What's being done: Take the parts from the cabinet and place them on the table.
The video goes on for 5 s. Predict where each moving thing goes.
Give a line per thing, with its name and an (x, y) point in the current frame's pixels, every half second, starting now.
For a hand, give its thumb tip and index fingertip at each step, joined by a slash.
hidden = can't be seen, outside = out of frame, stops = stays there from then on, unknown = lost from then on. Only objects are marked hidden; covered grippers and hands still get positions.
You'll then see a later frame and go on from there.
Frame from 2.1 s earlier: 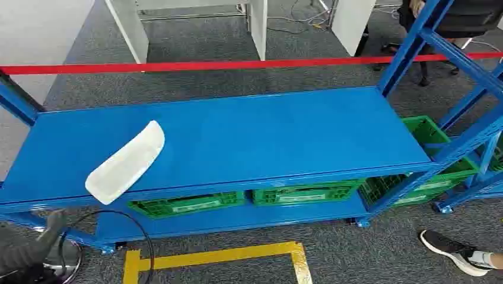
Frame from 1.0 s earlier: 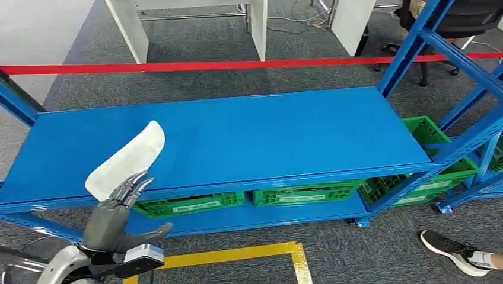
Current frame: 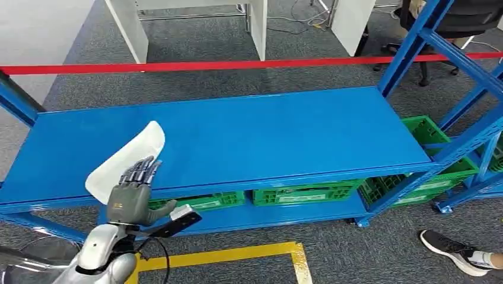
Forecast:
white curved plastic part: (127, 162) (127, 162) (128, 162) (129, 162) (128, 162) (123, 158) (119, 158) (114, 159) (110, 160) (76, 176) (71, 177)
left robot hand: (175, 202)/(161, 161) (166, 195)/(153, 155) (157, 189)/(145, 150) (149, 183)/(138, 144) (140, 176)/(133, 147) (132, 170)/(132, 160) (128, 177)/(116, 169) (124, 184)/(101, 178) (119, 191)/(85, 187) (100, 209)/(60, 210) (98, 209)/(57, 212)

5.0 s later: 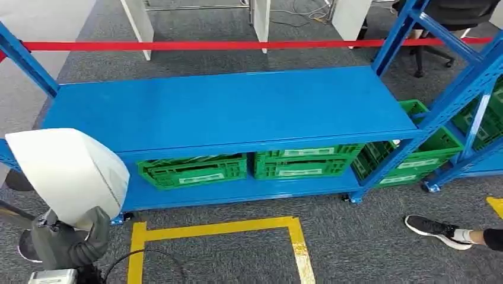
white curved plastic part: (71, 177) (63, 178) (56, 180) (48, 182) (43, 183) (41, 185) (38, 186) (34, 188) (35, 188) (31, 188) (23, 190)
left robot hand: (98, 209)/(57, 212) (91, 210)/(49, 215) (84, 211)/(41, 218) (78, 214)/(32, 222) (74, 216)/(26, 225) (72, 217)/(23, 227) (69, 218)/(19, 228) (66, 219)/(15, 230) (66, 220)/(15, 231) (61, 220)/(12, 231) (52, 220)/(6, 233)

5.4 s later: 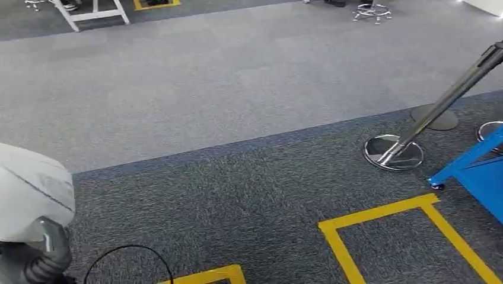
white curved plastic part: (16, 191) (3, 195) (0, 208) hidden hidden hidden hidden hidden hidden hidden hidden
left robot hand: (45, 220)/(1, 234) (7, 222)/(0, 238) outside outside outside outside outside outside outside outside outside

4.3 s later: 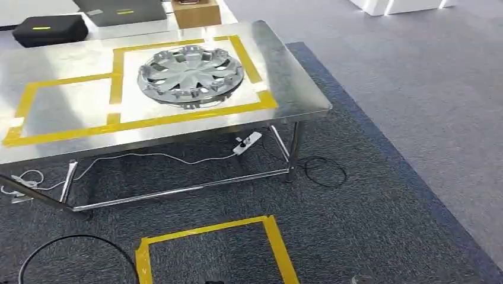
white curved plastic part: hidden hidden hidden (0, 206) (0, 200) (0, 195) (0, 190) (26, 172) (69, 164) (72, 162) (63, 161)
left robot hand: outside outside outside outside (0, 222)/(0, 234) (1, 217)/(0, 228) (10, 210)/(0, 218) (47, 200)/(13, 203) (83, 191)/(50, 188) (79, 186)/(51, 181) (66, 182)/(42, 175)

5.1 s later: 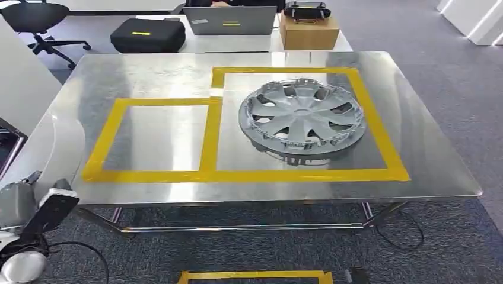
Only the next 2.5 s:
white curved plastic part: (61, 161) (72, 154) (82, 148) (90, 145) (124, 141) (168, 137)
left robot hand: (64, 181)/(40, 174) (73, 172)/(57, 163) (81, 163)/(75, 151) (94, 157)/(92, 144) (129, 153)/(130, 139) (168, 149)/(173, 136)

